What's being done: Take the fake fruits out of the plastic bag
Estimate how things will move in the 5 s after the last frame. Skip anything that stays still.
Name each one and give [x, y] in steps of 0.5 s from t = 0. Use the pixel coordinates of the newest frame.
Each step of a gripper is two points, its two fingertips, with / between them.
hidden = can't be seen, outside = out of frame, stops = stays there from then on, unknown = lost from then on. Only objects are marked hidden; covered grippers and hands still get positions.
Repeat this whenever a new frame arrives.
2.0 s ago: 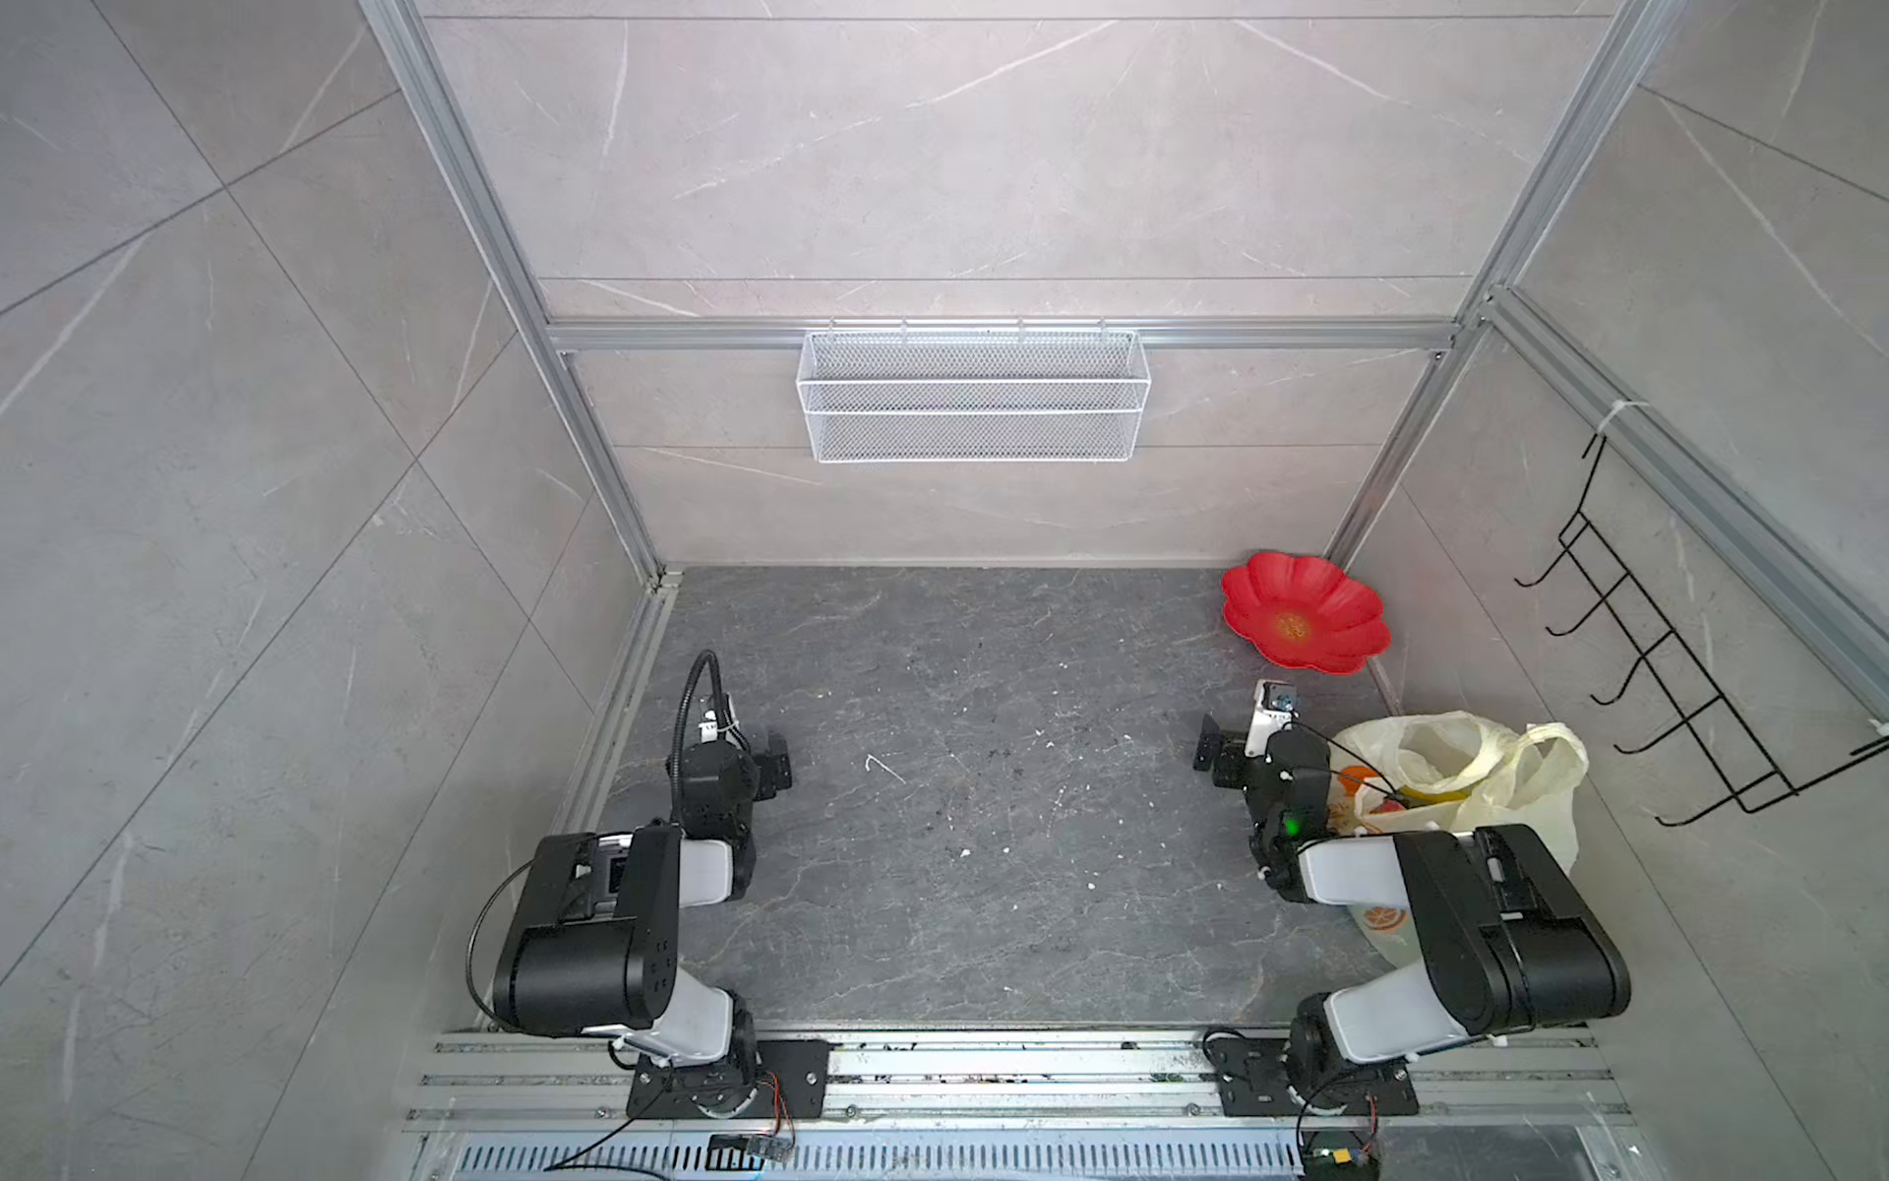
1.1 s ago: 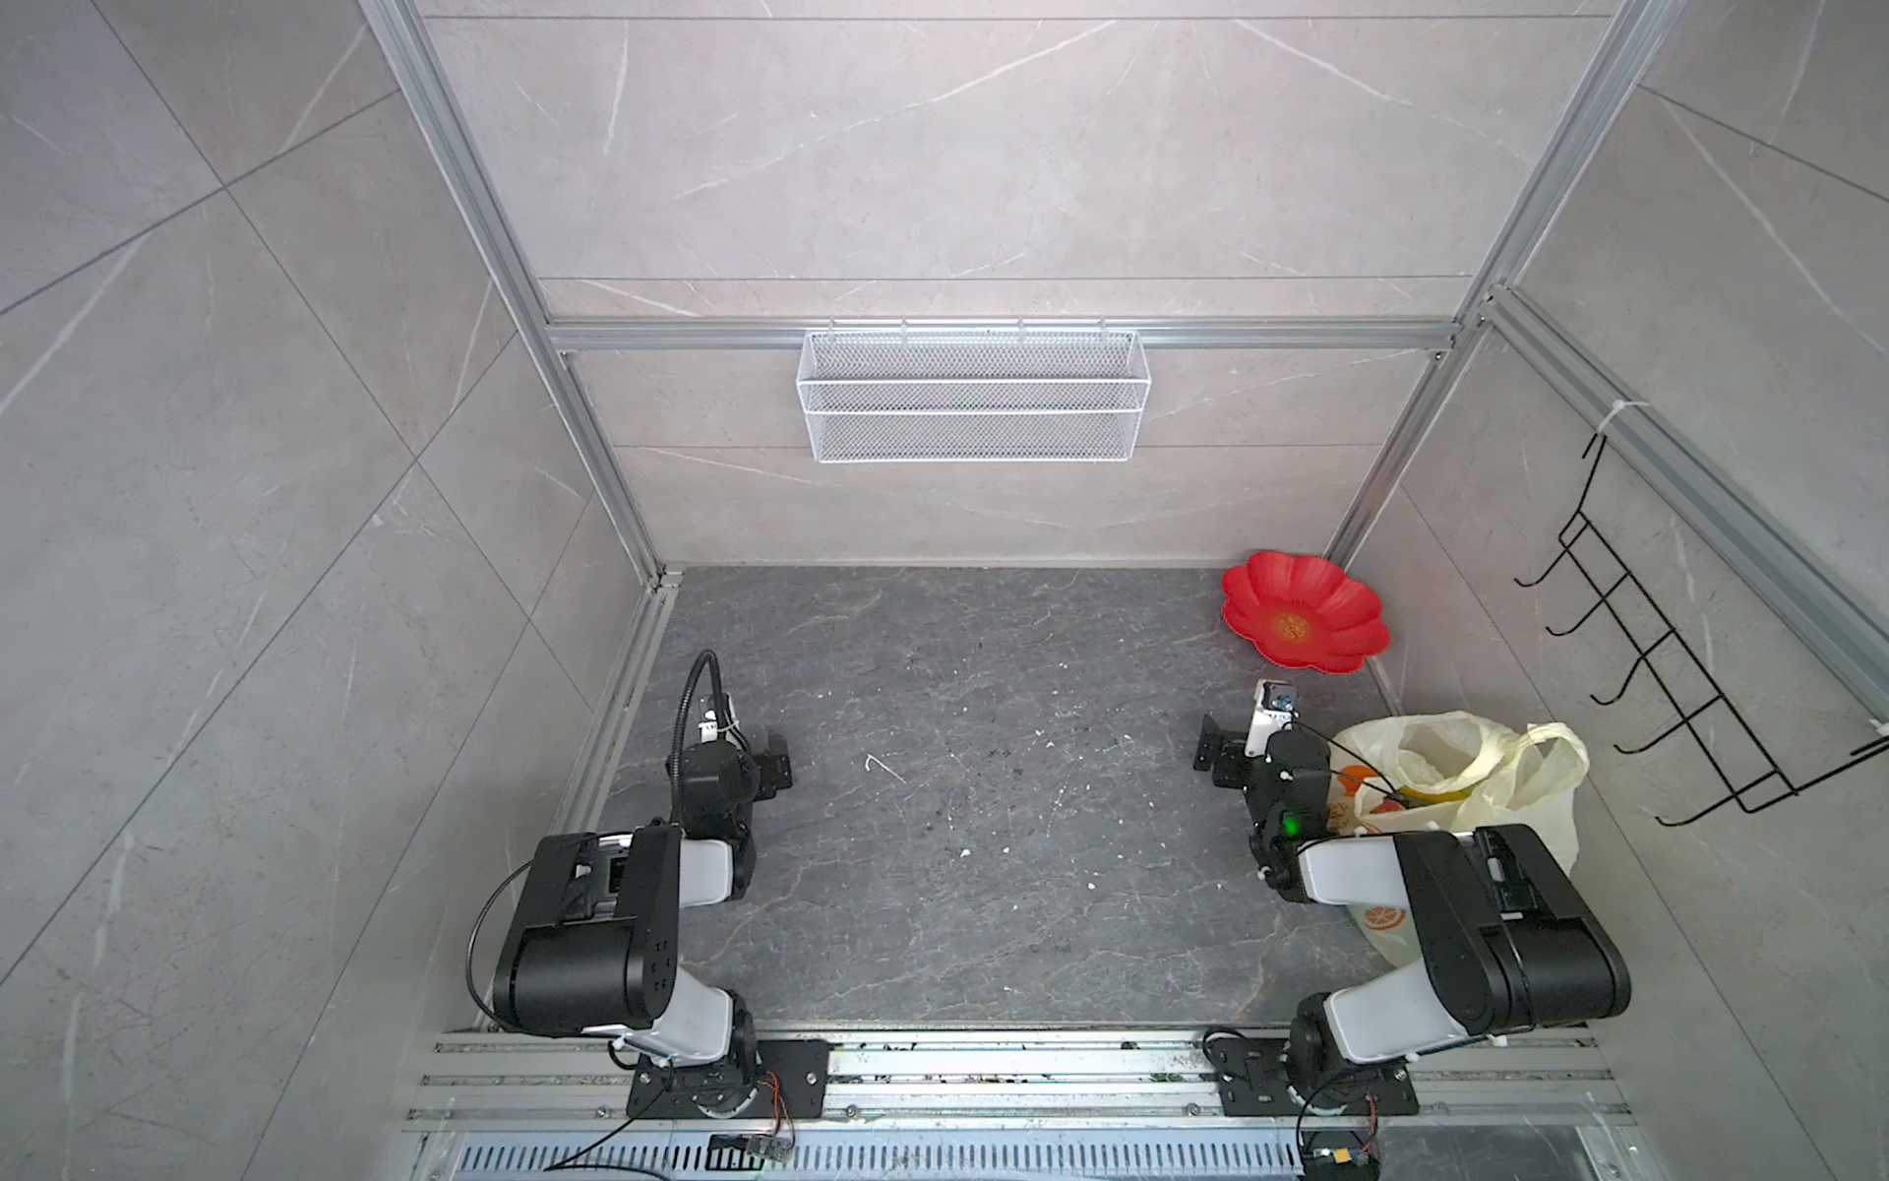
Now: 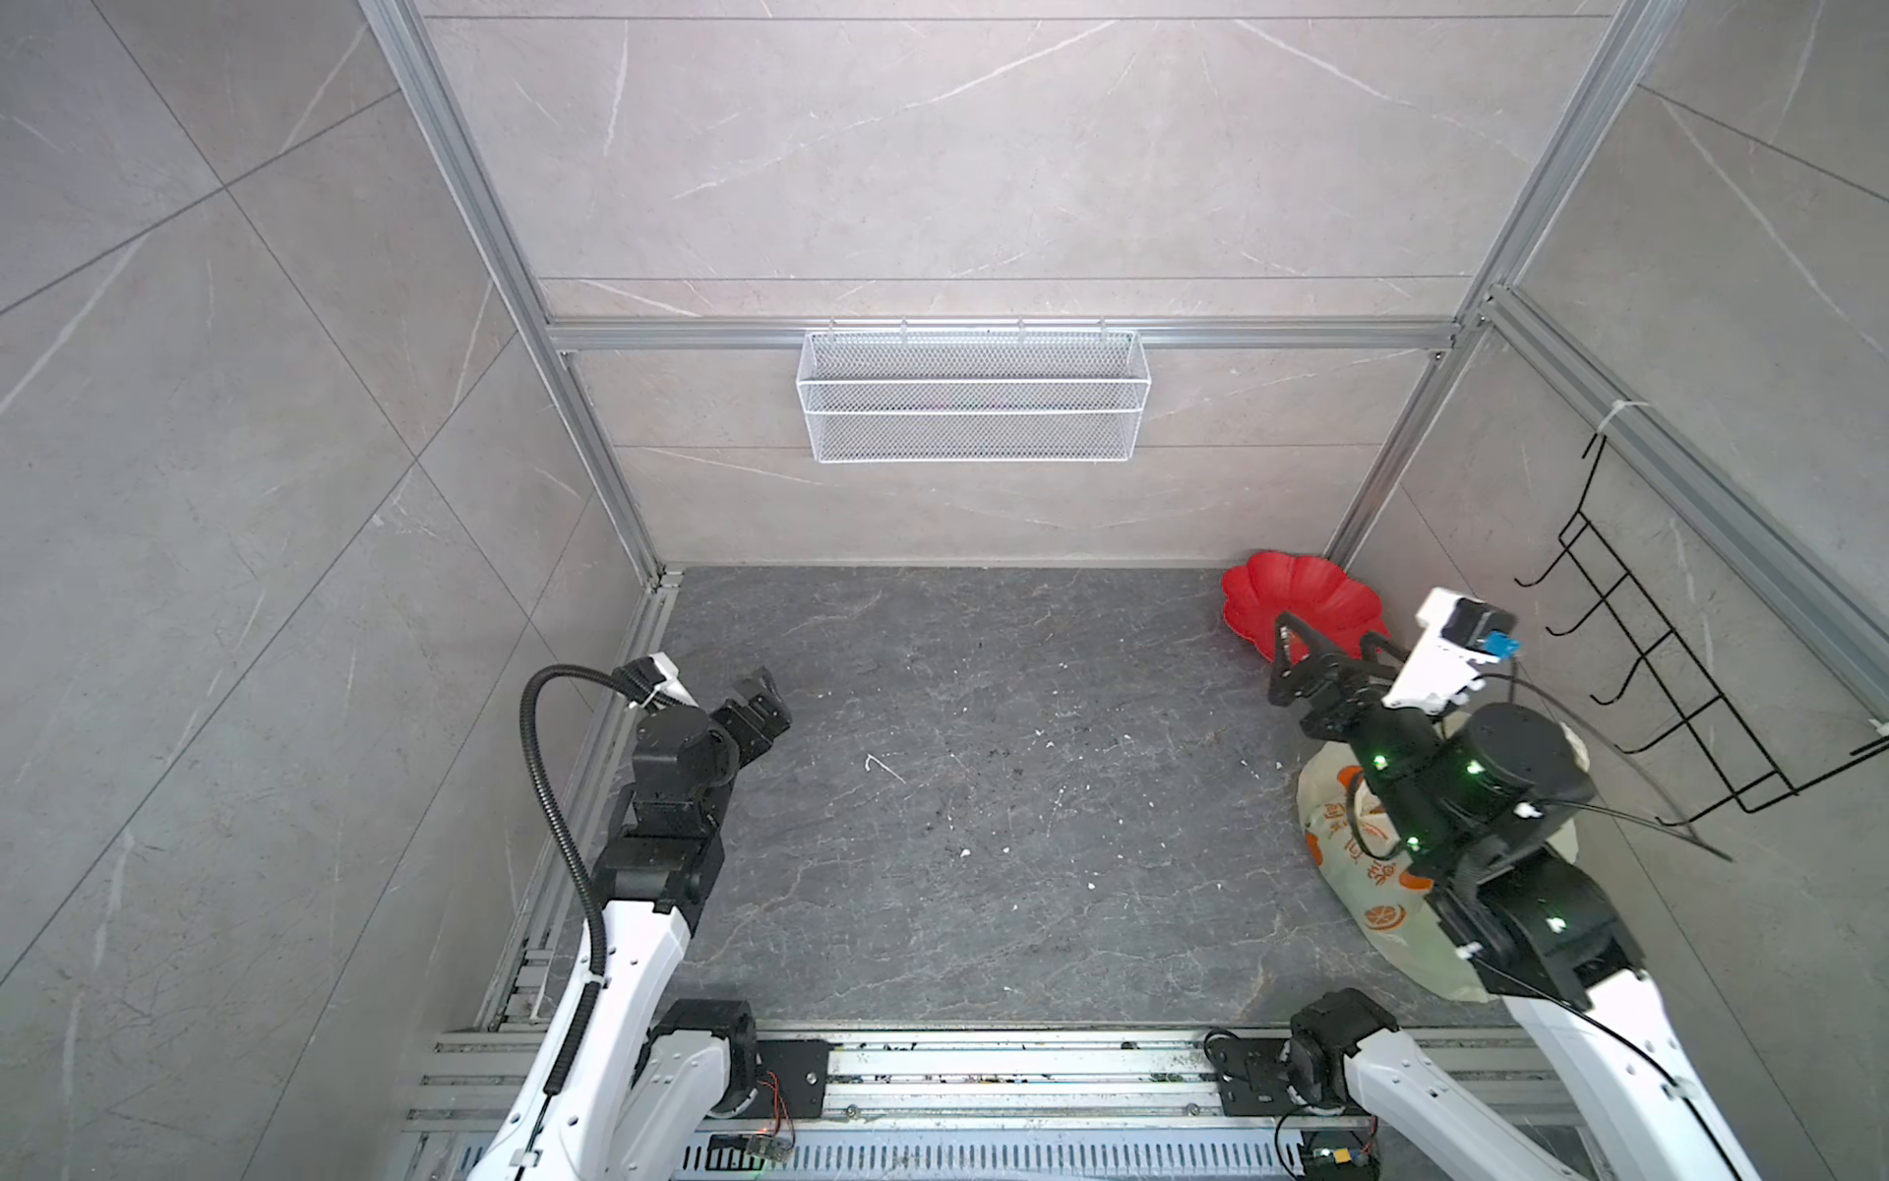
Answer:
cream plastic bag with orange print: [1437, 847] [1437, 847] [1437, 847] [1436, 847] [1424, 847] [1360, 832] [1089, 761] [972, 758] [950, 755] stops
yellow fake lemon: hidden [1414, 797] [1414, 797] [1413, 796] [1411, 788] hidden hidden [924, 729] [924, 729] [924, 729] hidden
red fake apple: hidden [1387, 809] [1387, 809] [1387, 809] hidden hidden hidden hidden hidden [906, 750] hidden
left gripper: [761, 670]/[788, 720] [797, 706]/[812, 750] [803, 708]/[817, 752] [809, 712]/[821, 756] [816, 711]/[827, 755] [841, 710]/[849, 752] [836, 720]/[845, 767] [833, 733]/[844, 775] [863, 727]/[868, 777] [911, 726]/[910, 779] [976, 741]/[971, 784]
right gripper: [1284, 620]/[1272, 694] [1440, 703]/[1414, 759] [1440, 719]/[1407, 767] [1412, 717]/[1395, 751] [1390, 715]/[1379, 739] [1277, 695]/[1275, 716] [1029, 641]/[1031, 659] [959, 652]/[964, 670] [1005, 682]/[1009, 725] [1046, 703]/[1049, 766] [1040, 705]/[1046, 770]

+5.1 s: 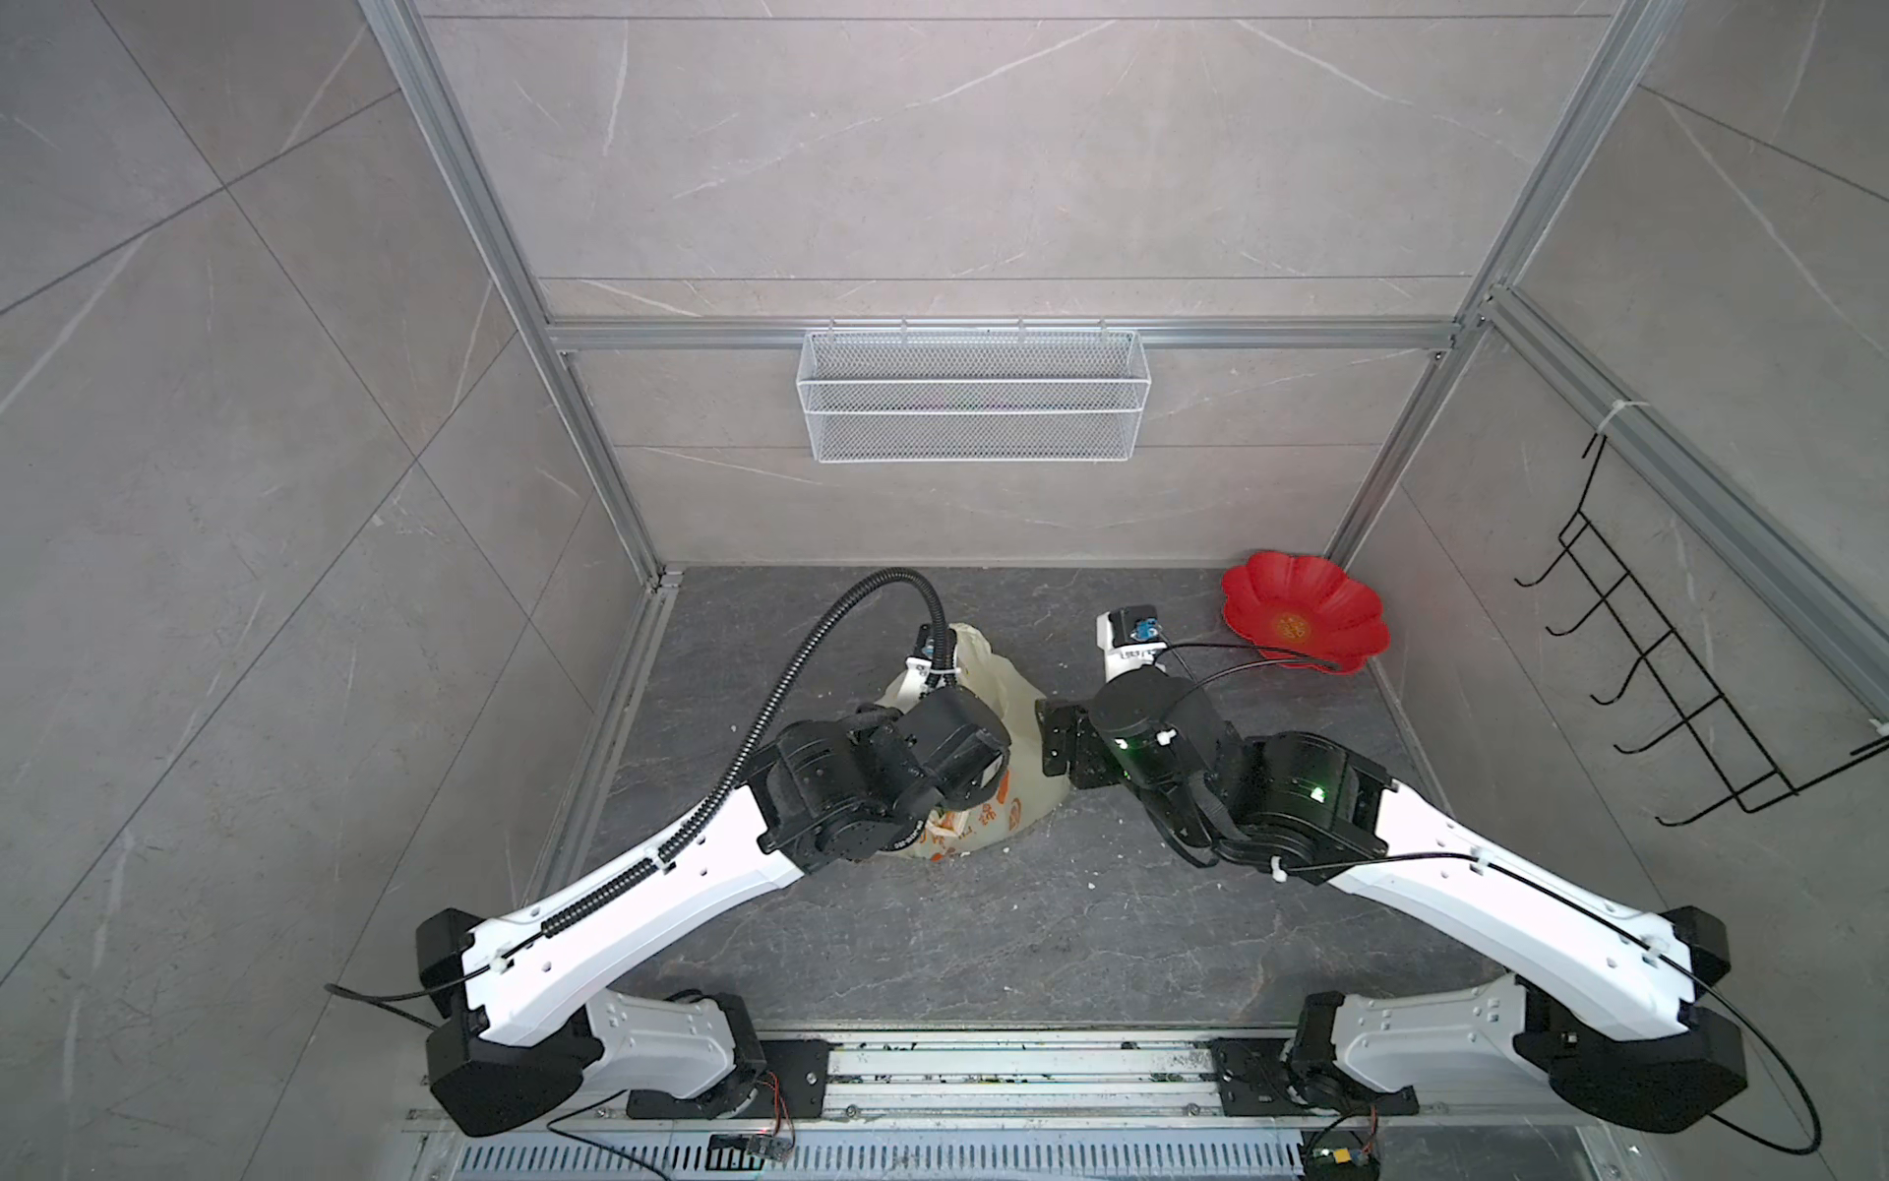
cream plastic bag with orange print: [950, 753] [943, 756] [940, 757] [944, 742] [927, 700] [931, 738] stops
yellow fake lemon: hidden [934, 736] [937, 739] [928, 721] [918, 679] hidden hidden hidden hidden hidden hidden
red fake apple: hidden [909, 765] [906, 768] hidden [880, 685] [886, 682] hidden [888, 688] hidden hidden [880, 698]
dark fake avocado: hidden [941, 779] [939, 779] hidden hidden [921, 728] [922, 725] [924, 723] [930, 726] [922, 731] hidden
left gripper: [989, 744]/[983, 785] [884, 743]/[883, 761] [845, 701]/[848, 715] [794, 632]/[800, 644] [764, 617]/[770, 629] [798, 753]/[806, 773] [830, 750]/[840, 787] [868, 744]/[874, 791] [941, 700]/[933, 738] [887, 715]/[886, 741] [857, 720]/[860, 738]
right gripper: [1039, 706]/[1045, 771] [960, 734]/[966, 778] [981, 676]/[983, 694] [1047, 653]/[1044, 670] [1057, 653]/[1054, 670] [1052, 752]/[1049, 767] [1043, 752]/[1040, 768] [1045, 744]/[1042, 762] [1048, 744]/[1045, 762] [1065, 744]/[1062, 759] [1067, 737]/[1066, 753]

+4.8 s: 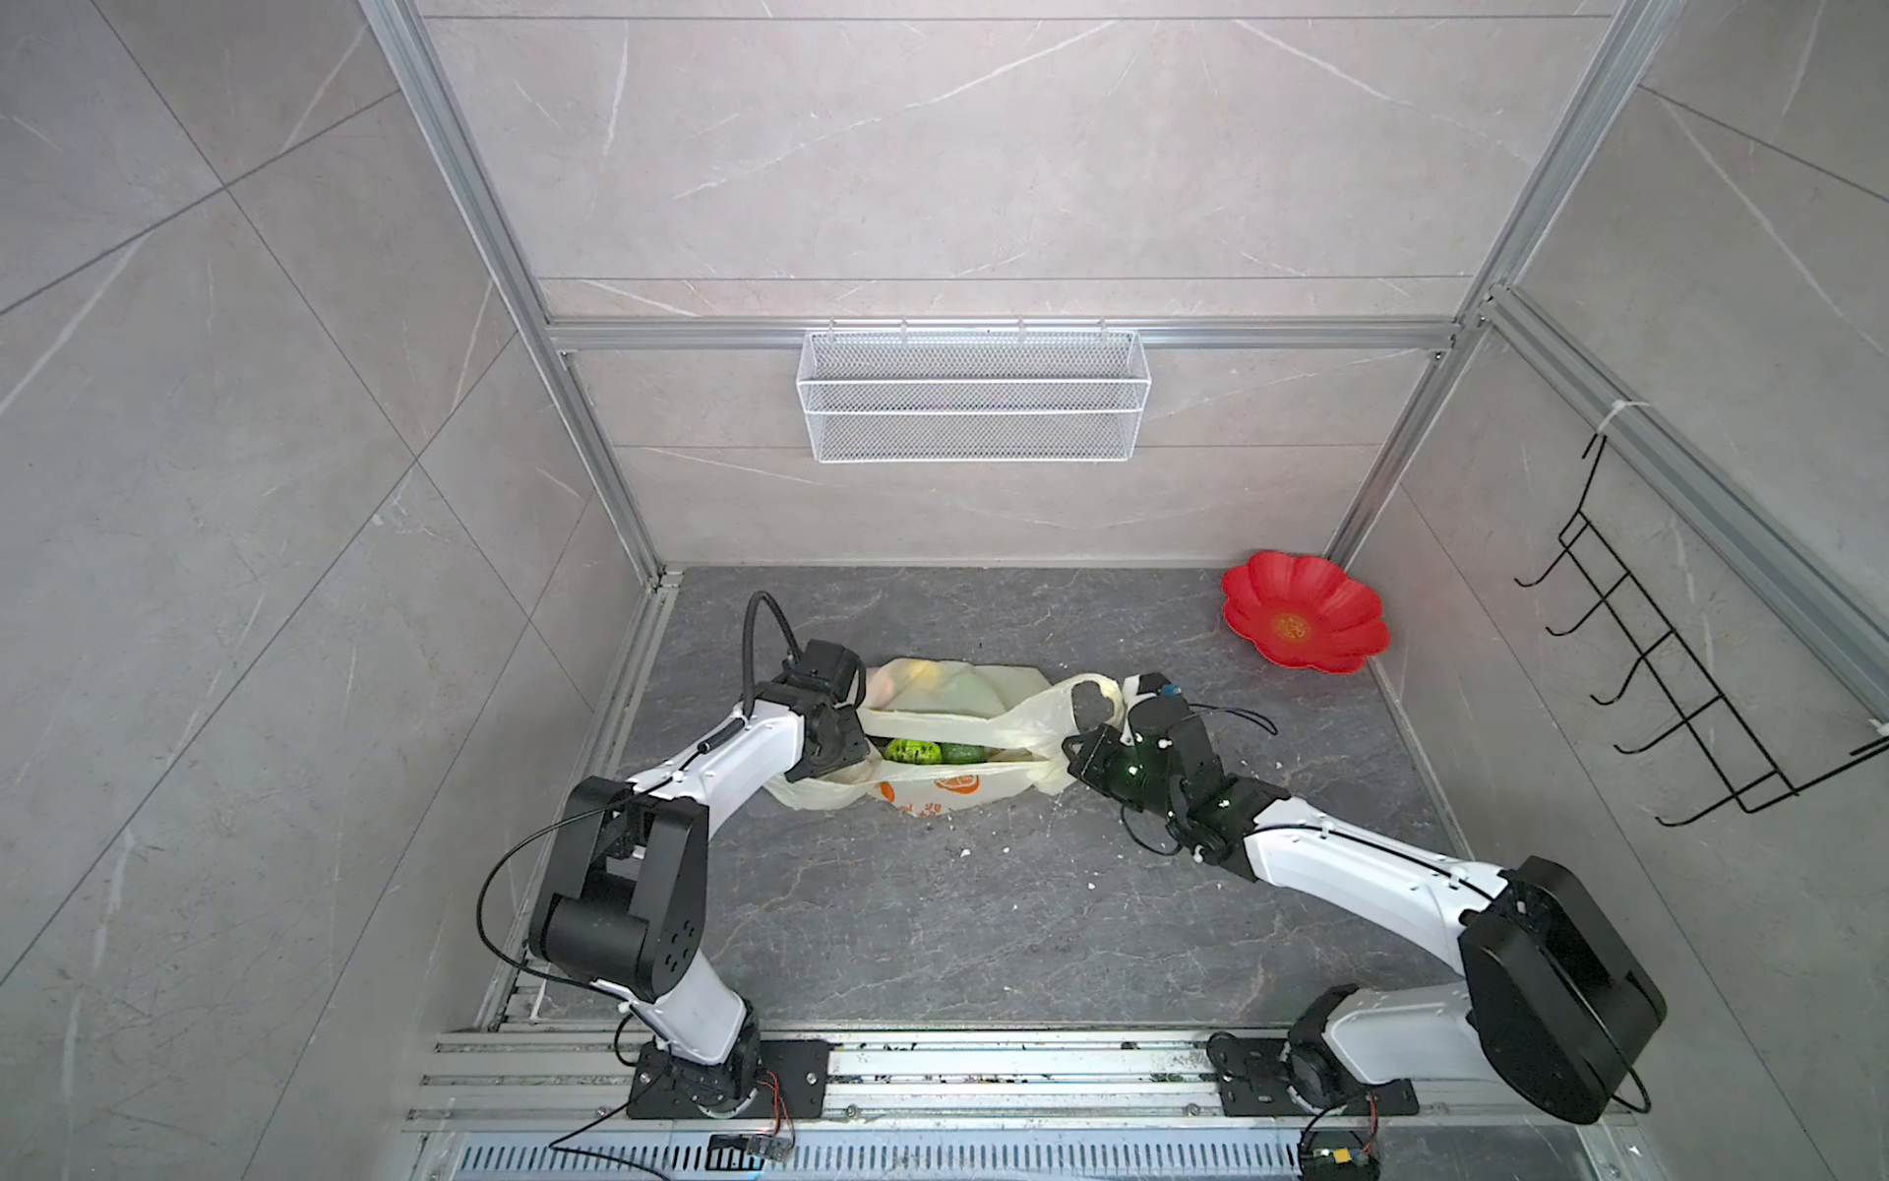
green fake grapes: hidden hidden hidden hidden [977, 726] [975, 726] [972, 720] [971, 713] [964, 698] stops
right gripper: [1068, 744]/[1066, 759] [1063, 728]/[1063, 754] [1043, 714]/[1044, 766] [1017, 690]/[1021, 741] [1001, 673]/[1006, 723] [1006, 697]/[1019, 745] [981, 707]/[1001, 753] [977, 692]/[992, 728] [1011, 655]/[1015, 677] [1042, 620]/[1039, 635] [1048, 629]/[1045, 644]

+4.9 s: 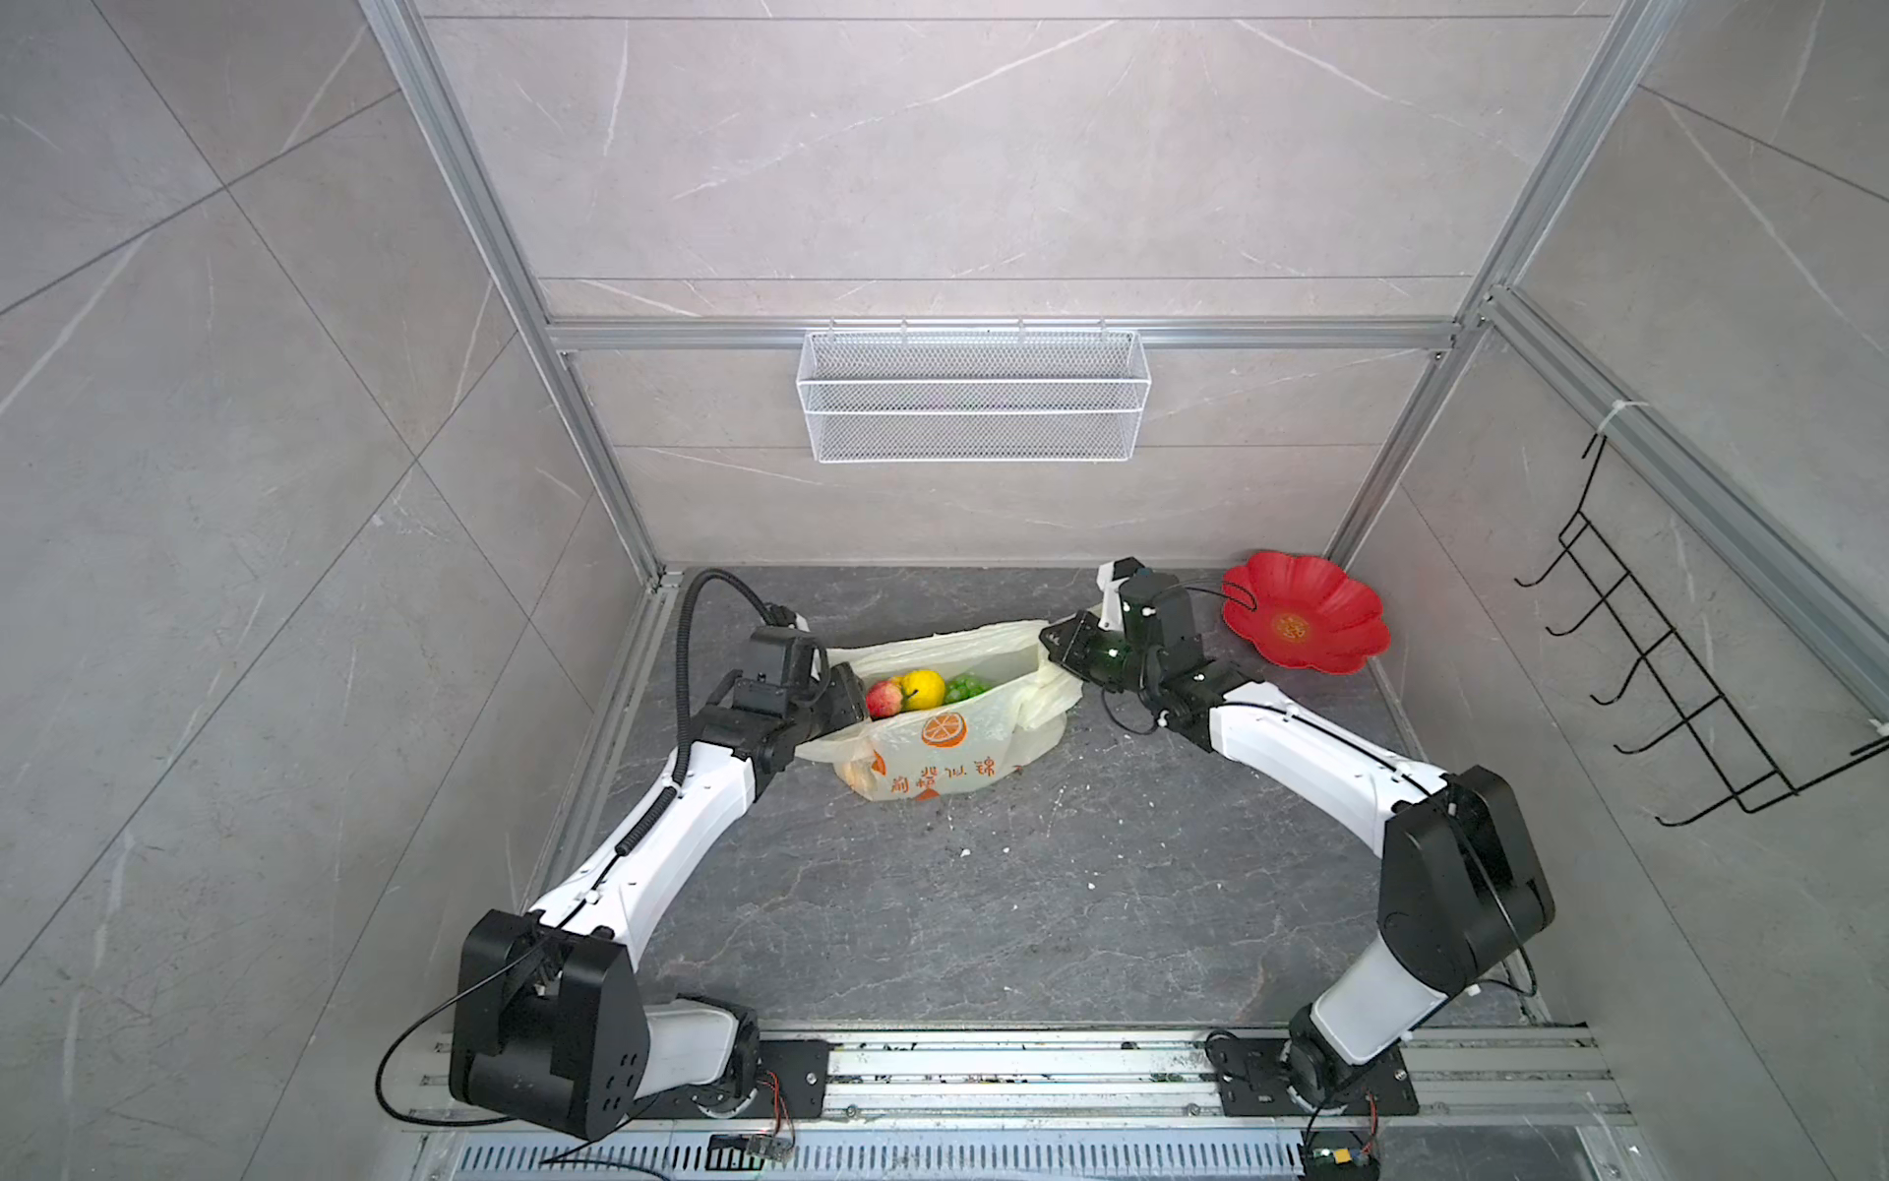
cream plastic bag with orange print: [941, 712] [946, 715] [951, 718] [956, 720] [959, 722] [966, 727] [976, 731] [974, 732] [966, 732] stops
dark fake avocado: hidden hidden hidden hidden [918, 720] [932, 719] [951, 721] stops
green fake grapes: [965, 691] hidden hidden hidden hidden [1012, 717] [1019, 719] [1020, 720] [1012, 718] stops
left gripper: [853, 697]/[856, 715] [847, 714]/[851, 732] [842, 731]/[847, 749] [850, 743]/[855, 761] [868, 747]/[871, 765] [865, 745]/[868, 763] [852, 746]/[857, 763] stops
right gripper: [1048, 632]/[1045, 647] [1048, 619]/[1045, 633] [1048, 607]/[1045, 619] [1041, 611]/[1038, 641] [1011, 648]/[1013, 696] [1045, 702]/[1048, 731] [1093, 736]/[1092, 753] [1071, 730]/[1071, 771] [1056, 700]/[1063, 740] [1048, 667]/[1063, 694] [1044, 669]/[1051, 688]

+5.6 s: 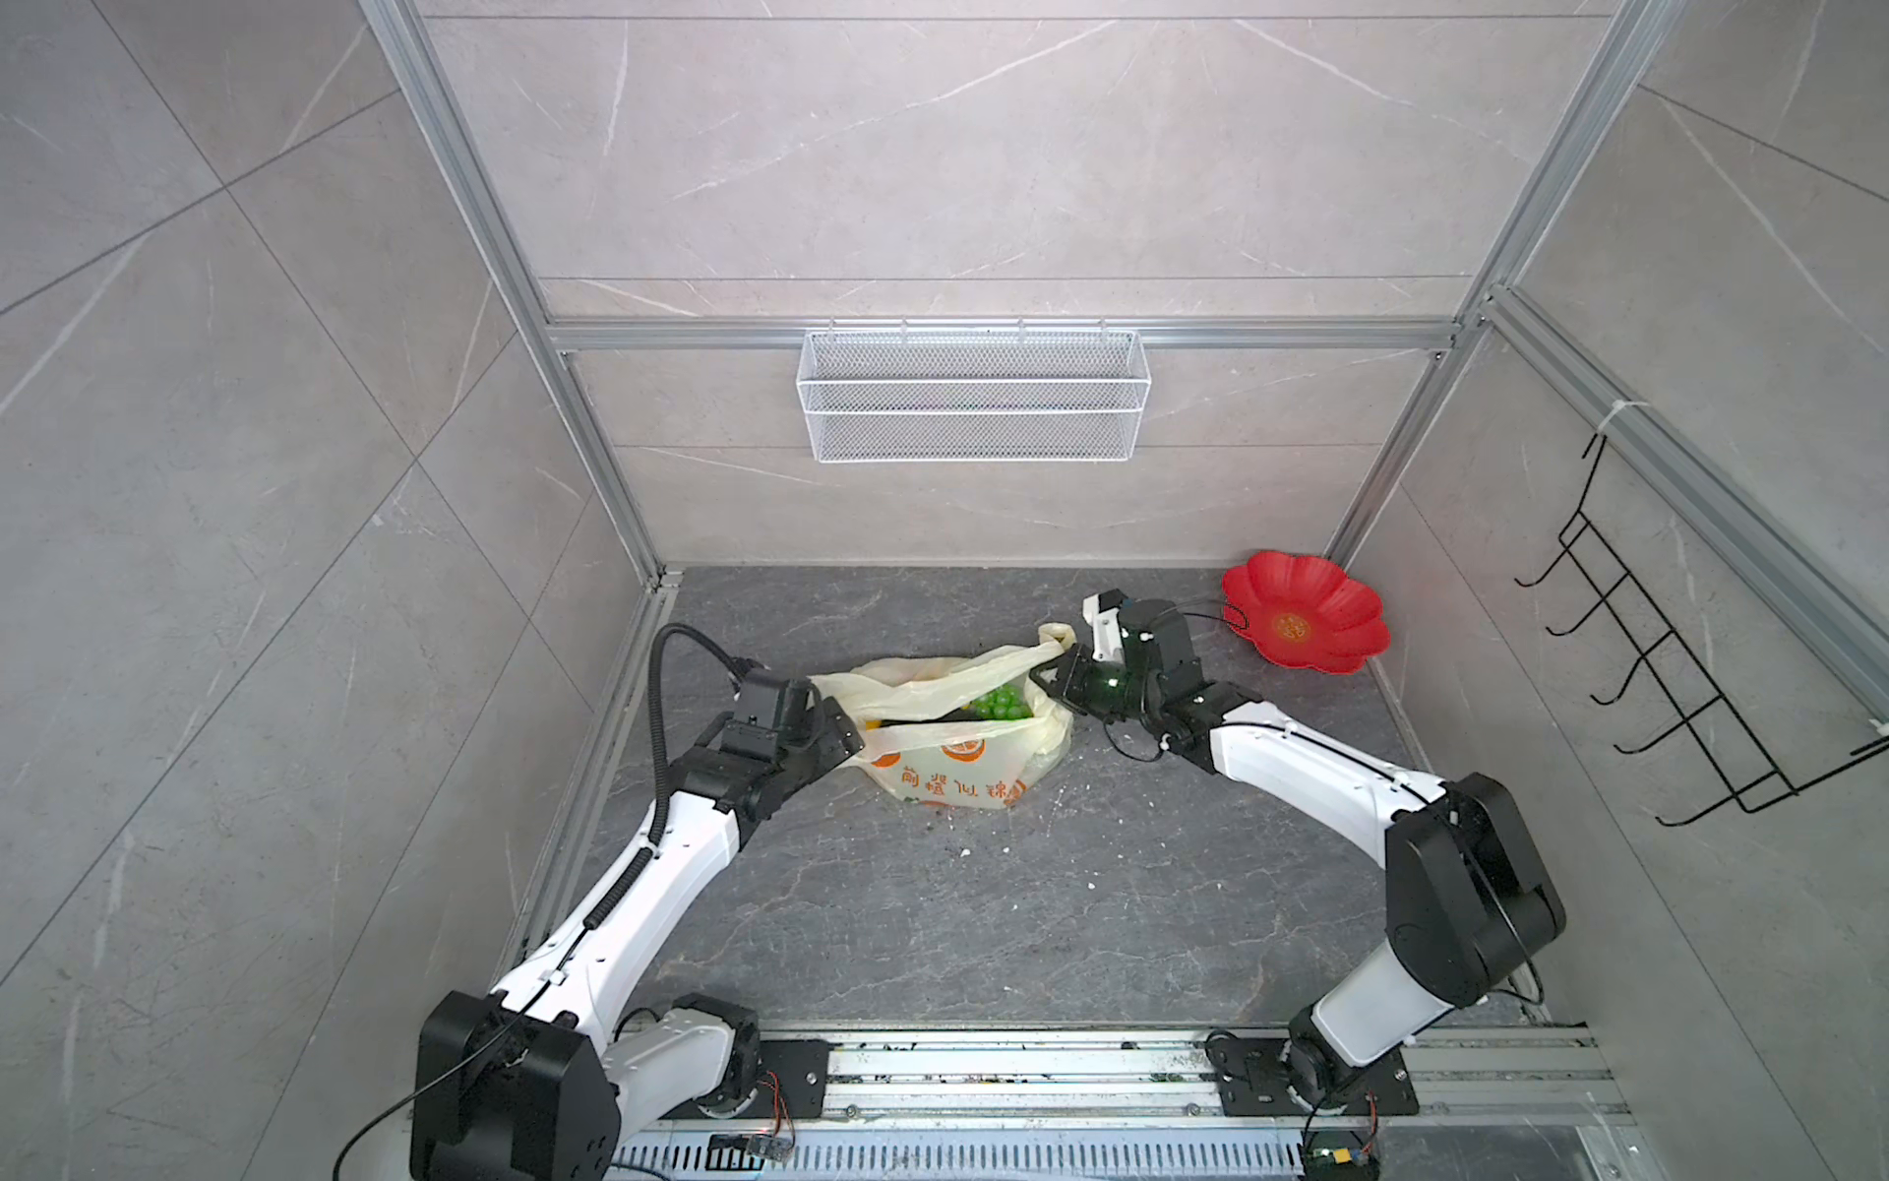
left gripper: [850, 729]/[856, 744] [882, 719]/[890, 736] [896, 718]/[903, 734] [874, 734]/[880, 748] [829, 756]/[841, 780] [845, 742]/[860, 776] [855, 738]/[867, 771] [899, 730]/[909, 753] [888, 759]/[895, 775] [853, 815]/[861, 830] [875, 813]/[883, 841]
right gripper: [1039, 670]/[1039, 682] [1025, 704]/[1027, 719] [1023, 727]/[1026, 744] [1036, 719]/[1037, 734] [1035, 689]/[1037, 701] [1030, 689]/[1033, 701] [1022, 709]/[1025, 726] [1026, 717]/[1029, 734] [1041, 697]/[1044, 713] [1047, 651]/[1048, 663] [1040, 633]/[1040, 645]

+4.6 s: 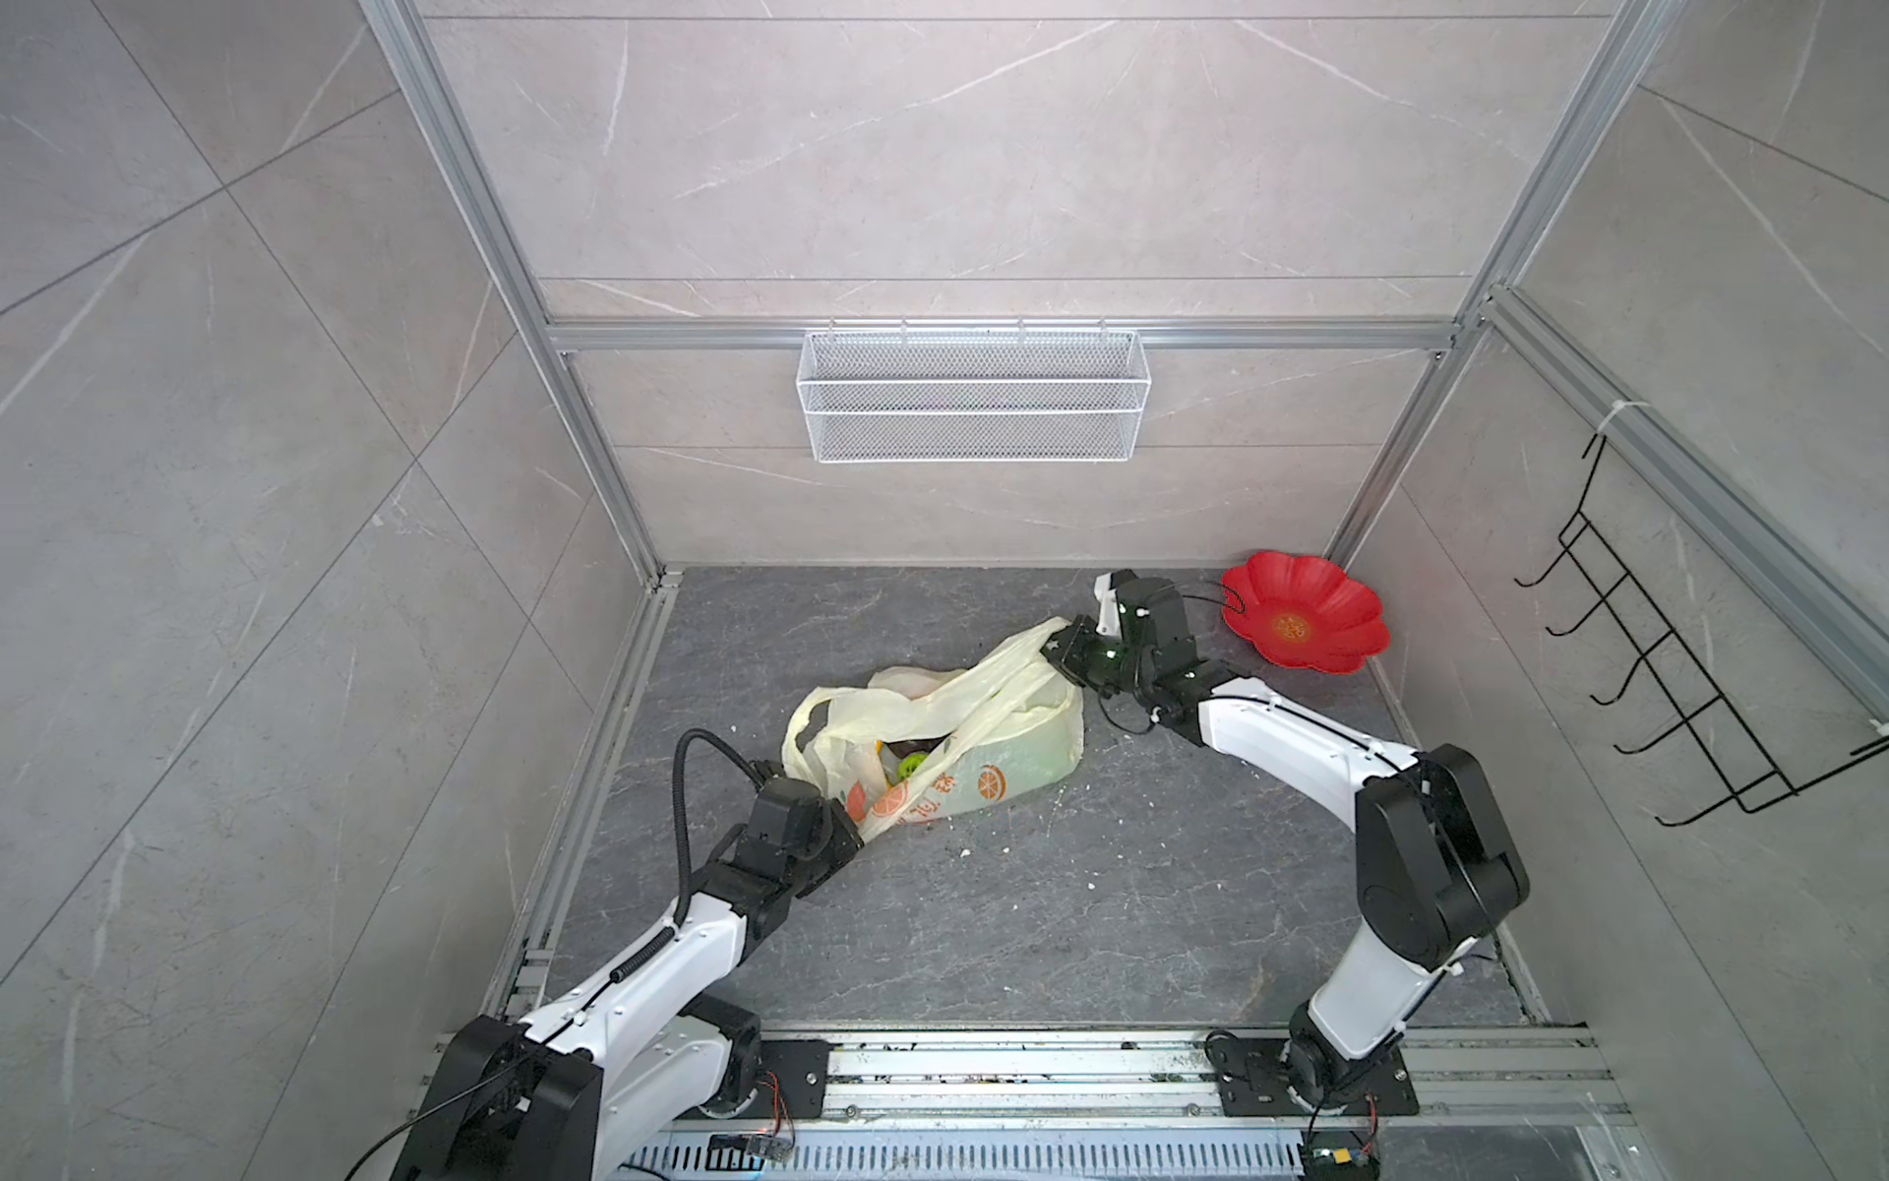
cream plastic bag with orange print: [948, 732] [942, 729] [944, 729] [936, 709] [933, 709] [925, 707] [914, 699] [883, 691] [885, 693] [882, 698] [868, 717]
yellow fake lemon: hidden [968, 709] [968, 709] [939, 689] [930, 684] [926, 684] [922, 683] [884, 682] [863, 684] [856, 687] hidden
red fake apple: hidden hidden hidden [891, 685] [891, 691] [887, 695] [881, 696] [847, 697] hidden hidden hidden
dark fake avocado: hidden [948, 735] [956, 735] [932, 720] [924, 716] [922, 716] [920, 713] [890, 712] [871, 712] stops
bumpy green fake fruit: [915, 768] [927, 771] [936, 771] [907, 753] [901, 753] hidden hidden hidden [865, 744] stops
green fake grapes: hidden [986, 697] [986, 700] [968, 695] [962, 694] [961, 691] [958, 686] [923, 679] [910, 681] stops
left gripper: [847, 824]/[856, 839] [880, 806]/[888, 836] [933, 720]/[924, 753] [840, 700]/[840, 720] [834, 708]/[837, 722] [827, 719]/[830, 734] [798, 727]/[801, 742] [755, 747]/[758, 761] [784, 740]/[787, 755] [792, 744]/[795, 759] [771, 763]/[774, 777]
right gripper: [1048, 644]/[1048, 655] [1039, 632]/[1039, 644] [1042, 632]/[1042, 644] [1024, 614]/[1026, 628] [987, 632]/[992, 674] [978, 651]/[983, 695] [989, 662]/[991, 687] [965, 659]/[968, 672] [965, 665]/[966, 699] [912, 630]/[922, 657] [917, 625]/[928, 642]

